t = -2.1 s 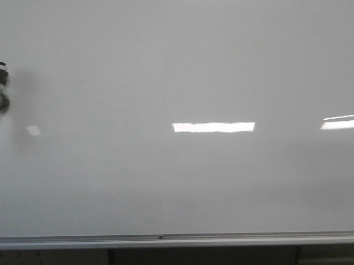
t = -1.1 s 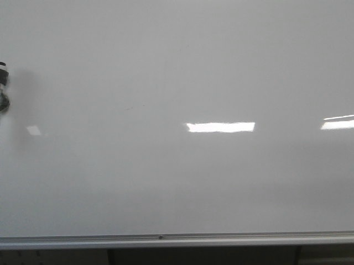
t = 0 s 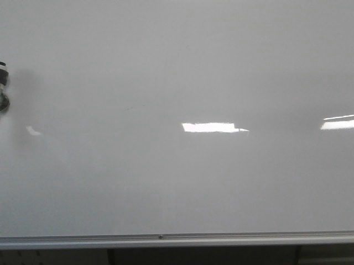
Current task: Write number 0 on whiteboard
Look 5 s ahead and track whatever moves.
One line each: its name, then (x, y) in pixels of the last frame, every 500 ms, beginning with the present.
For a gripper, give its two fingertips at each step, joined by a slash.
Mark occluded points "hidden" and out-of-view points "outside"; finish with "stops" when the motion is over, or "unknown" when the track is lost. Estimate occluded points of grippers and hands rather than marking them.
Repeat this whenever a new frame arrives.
black-tipped whiteboard marker: (2, 99) (2, 99) (2, 99) (2, 99) (2, 99) (3, 99) (9, 103) (66, 104) (101, 109) (127, 110) (153, 112)
robot's left gripper: outside outside outside outside outside/(26, 121) outside/(27, 123) (6, 126)/(13, 126) (67, 126)/(73, 127) (130, 156)/(134, 158) (141, 159)/(142, 161) (146, 155)/(148, 155)
robot's right gripper: outside outside outside outside outside outside outside outside outside outside/(255, 29) (191, 22)/(212, 73)

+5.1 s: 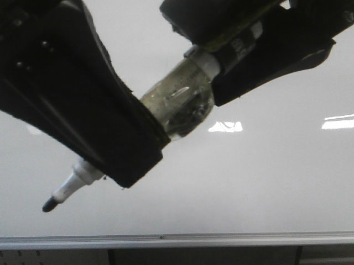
black-tipped whiteboard marker: (158, 113) (160, 110) (187, 93) (251, 56) (315, 19) (320, 8) (287, 15) (277, 21) (274, 42) (288, 55) (304, 57)
robot's left gripper: (147, 154)/(148, 154) (151, 150)/(153, 150) (154, 136)/(174, 135) (155, 136)/(175, 134) (157, 135)/(171, 134) (163, 135)/(163, 135) stops
robot's right gripper: (188, 26)/(210, 75) (195, 44)/(203, 62) (193, 41)/(201, 59) (273, 34)/(278, 49) outside outside outside outside (277, 20)/(287, 22) (280, 45)/(290, 46) (296, 38)/(306, 37)

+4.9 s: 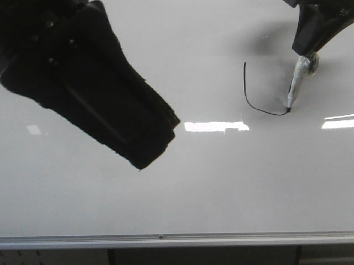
black-tipped whiteboard marker: (304, 64) (302, 29) (289, 13) (264, 14) (253, 10) (247, 3) (227, 13) (216, 24) (200, 24) (144, 39) (9, 57)
robot's left gripper: (162, 135)/(162, 135) (162, 135)/(162, 135) (162, 135)/(162, 135) (162, 135)/(162, 135) (163, 135)/(163, 135) (166, 131)/(168, 130) (165, 117)/(191, 105) (199, 67)/(238, 19) (212, 50)/(219, 42) (161, 85)/(165, 83) outside/(4, 81)
robot's right gripper: (295, 44)/(305, 43) (294, 12)/(305, 11) outside outside (246, 4)/(256, 5) outside outside outside outside outside outside

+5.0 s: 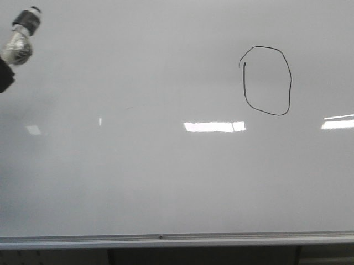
robot's left gripper: outside/(4, 81) outside outside outside outside outside outside outside outside stops

